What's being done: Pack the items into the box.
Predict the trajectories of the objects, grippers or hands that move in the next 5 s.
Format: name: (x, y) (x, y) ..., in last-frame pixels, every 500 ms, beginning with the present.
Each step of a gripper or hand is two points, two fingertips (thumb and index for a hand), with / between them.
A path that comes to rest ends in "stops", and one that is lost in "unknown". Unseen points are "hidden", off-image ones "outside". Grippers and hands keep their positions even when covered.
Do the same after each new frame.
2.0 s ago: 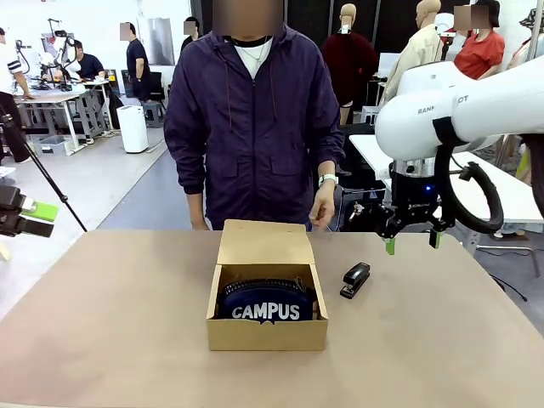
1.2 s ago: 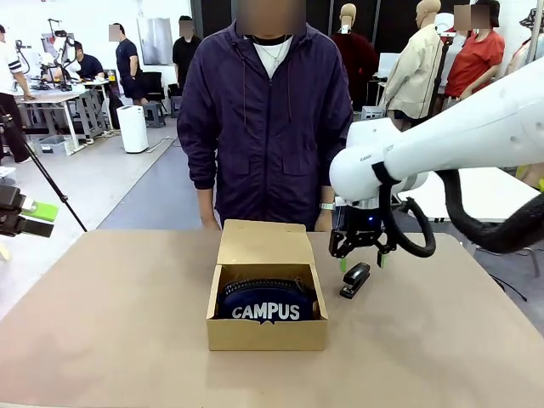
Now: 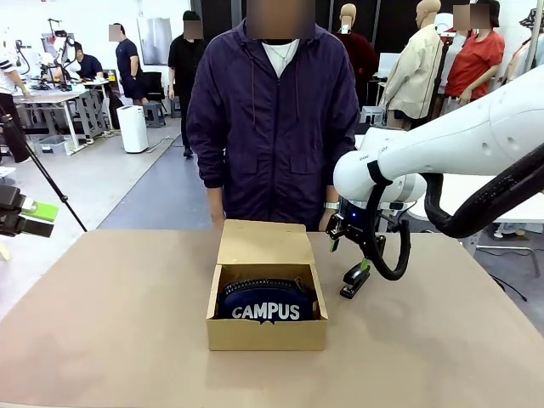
black stapler: (355, 280) (355, 280) (355, 280) (355, 280) (353, 279) (352, 277) (380, 242) (393, 234) (360, 231) (317, 228) (274, 225)
robot's right gripper: (362, 269)/(335, 251) (363, 273)/(336, 256) (365, 288)/(337, 274) (368, 289)/(340, 277) (359, 286)/(346, 280) (358, 285)/(347, 281) (386, 247)/(372, 243) (404, 241)/(388, 237) (380, 224)/(364, 222) (328, 205)/(318, 207) (272, 218)/(270, 224)

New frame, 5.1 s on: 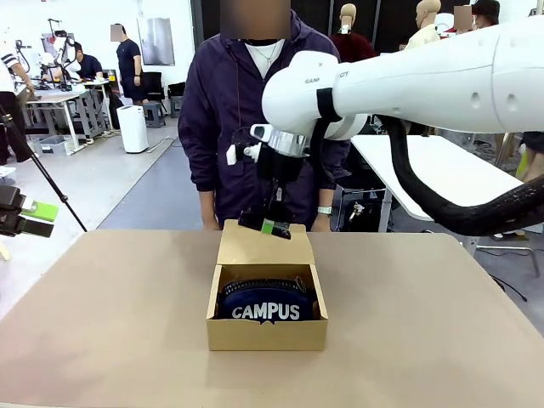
black stapler: (265, 224) (270, 257) (265, 275) (267, 277) hidden hidden hidden hidden hidden hidden hidden
hand on the left: (220, 235)/(216, 245) (220, 235)/(216, 245) (221, 234)/(217, 244) (221, 234)/(217, 244) (223, 233)/(219, 243) (224, 232)/(220, 242) (224, 232)/(220, 242) (225, 231)/(221, 241) (226, 228)/(222, 239) (228, 225)/(223, 236) (230, 57)/(227, 50)
hand on the right: (311, 234)/(316, 244) (309, 235)/(314, 245) (314, 235)/(319, 246) (316, 236)/(321, 247) (317, 236)/(323, 246) (318, 235)/(323, 245) (318, 234)/(323, 244) (316, 233)/(322, 243) (314, 231)/(320, 241) (312, 230)/(318, 238) (321, 57)/(327, 49)
robot's right gripper: (266, 226)/(266, 233) (271, 259)/(271, 266) (269, 281)/(267, 288) (270, 279)/(268, 287) (274, 270)/(270, 286) (284, 244)/(275, 257) (328, 222)/(312, 218) (423, 236)/(407, 211) (446, 259)/(430, 230) (446, 254)/(432, 225) (446, 254)/(432, 226)

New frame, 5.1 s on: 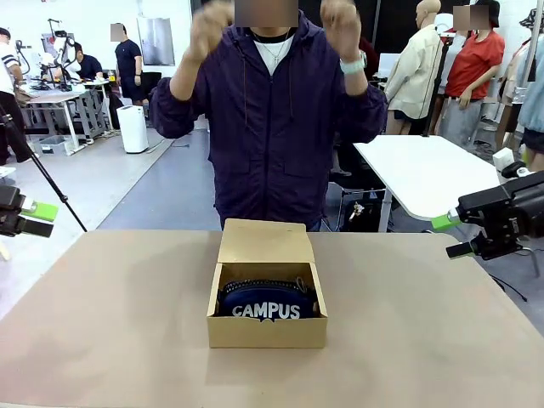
hand on the left: (230, 15)/(228, 4) (252, 218)/(239, 237) (253, 246)/(241, 263) (253, 242)/(242, 258) (248, 203)/(242, 213) (233, 212)/(229, 222) (227, 231)/(223, 242) (230, 230)/(226, 242) (227, 230)/(223, 241) (223, 232)/(218, 244) (220, 234)/(216, 245)
hand on the right: (324, 14)/(329, 2) (274, 218)/(289, 228) (272, 246)/(285, 263) (273, 239)/(286, 256) (281, 201)/(287, 213) (312, 212)/(315, 222) (331, 230)/(335, 240) (334, 226)/(338, 237) (322, 231)/(327, 241) (319, 233)/(324, 243) (317, 233)/(322, 243)
robot's left gripper: (56, 216)/(52, 230) (56, 216)/(52, 230) (56, 216)/(52, 230) (74, 220)/(71, 234) (137, 235)/(131, 247) (137, 234)/(131, 245) (163, 219)/(155, 234) (195, 222)/(195, 238) (220, 216)/(226, 233) (226, 230)/(229, 250) (230, 233)/(232, 253)
robot's right gripper: (446, 254)/(432, 226) (446, 254)/(432, 226) (446, 254)/(432, 226) (433, 259)/(415, 233) (372, 265)/(350, 249) (370, 265)/(348, 249) (346, 259)/(326, 240) (311, 254)/(299, 231) (300, 261)/(292, 236) (299, 258)/(293, 232) (298, 258)/(293, 232)

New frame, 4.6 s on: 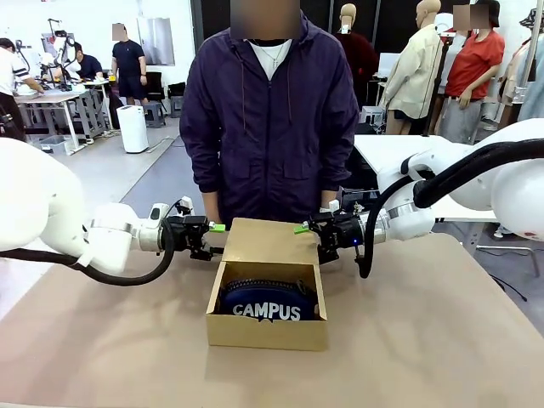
cardboard box with hinged lid: (268, 286) (268, 286) (268, 286) (268, 287) (268, 286) (268, 286) (268, 278) (269, 268) (269, 268) (268, 269) (268, 277)
robot's left gripper: (226, 231)/(228, 251) (231, 234)/(234, 254) (237, 236)/(239, 254) (243, 244)/(243, 252) (243, 244)/(243, 250) (242, 242)/(243, 249) (239, 225)/(240, 230) (233, 219)/(235, 224) (231, 220)/(234, 224) (235, 219)/(238, 221) (231, 231)/(234, 229)
robot's right gripper: (299, 258)/(294, 232) (298, 258)/(293, 232) (299, 259)/(295, 233) (295, 254)/(293, 240) (297, 258)/(294, 239) (297, 258)/(294, 239) (297, 251)/(295, 232) (306, 236)/(305, 222) (306, 241)/(305, 228) (303, 234)/(303, 225) (304, 240)/(306, 242)

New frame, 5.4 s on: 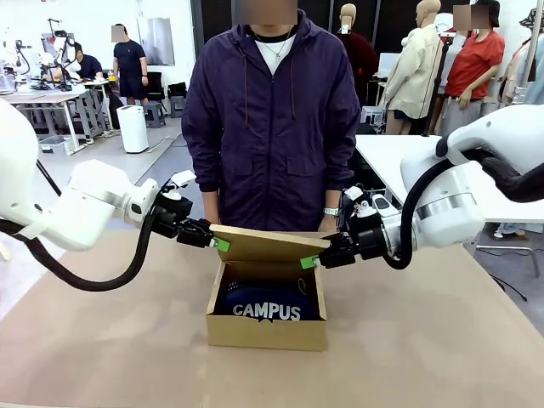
cardboard box with hinged lid: (268, 288) (267, 302) stops
hand on the left: (224, 233)/(219, 243) (224, 233)/(219, 243) (224, 233)/(219, 243) (224, 233)/(219, 243) (225, 233)/(220, 243) (226, 233)/(220, 243) (226, 233)/(221, 243) (226, 233)/(221, 243) (230, 232)/(225, 243) (240, 226)/(236, 238) (239, 232)/(234, 245)
hand on the right: (318, 233)/(323, 243) (318, 233)/(323, 243) (318, 233)/(323, 243) (319, 233)/(324, 243) (318, 233)/(323, 243) (318, 233)/(323, 243) (318, 233)/(323, 243) (318, 233)/(323, 243) (324, 235)/(329, 245) (321, 229)/(325, 240) (304, 232)/(303, 244)
robot's left gripper: (230, 247)/(234, 243) (220, 264)/(229, 255) (172, 267)/(188, 254) (207, 237)/(213, 221) (233, 274)/(245, 258) (228, 287)/(244, 274) (224, 289)/(242, 277) (220, 240)/(235, 229) (170, 185)/(194, 192) (133, 215)/(143, 234) (134, 214)/(144, 233)
robot's right gripper: (302, 253)/(302, 261) (309, 262)/(308, 273) (353, 265)/(355, 277) (328, 242)/(326, 251) (299, 266)/(297, 281) (298, 275)/(295, 293) (298, 273)/(295, 289) (321, 253)/(320, 256) (354, 226)/(367, 205) (397, 239)/(410, 213) (396, 241)/(408, 214)

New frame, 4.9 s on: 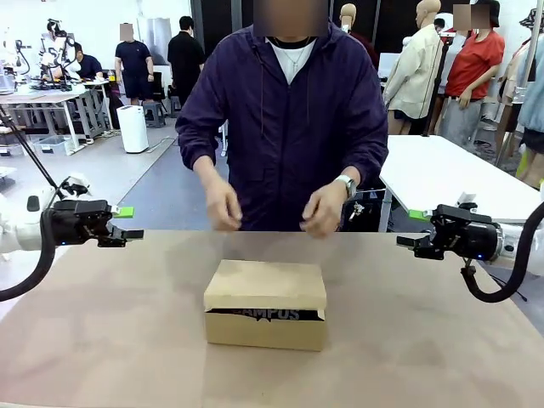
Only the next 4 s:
hand on the left: (239, 217)/(236, 228) (237, 295)/(226, 312) (236, 303)/(229, 315) (232, 310)/(228, 320) (231, 311)/(228, 321) (231, 280)/(230, 291) (231, 203)/(235, 212) (218, 235)/(212, 245) (211, 234)/(206, 244)
hand on the right: (305, 216)/(303, 227) (299, 297)/(300, 314) (302, 305)/(304, 317) (307, 313)/(313, 322) (311, 318)/(317, 330) (312, 288)/(312, 302) (308, 215)/(303, 220) (311, 238)/(316, 247) (311, 237)/(316, 247)

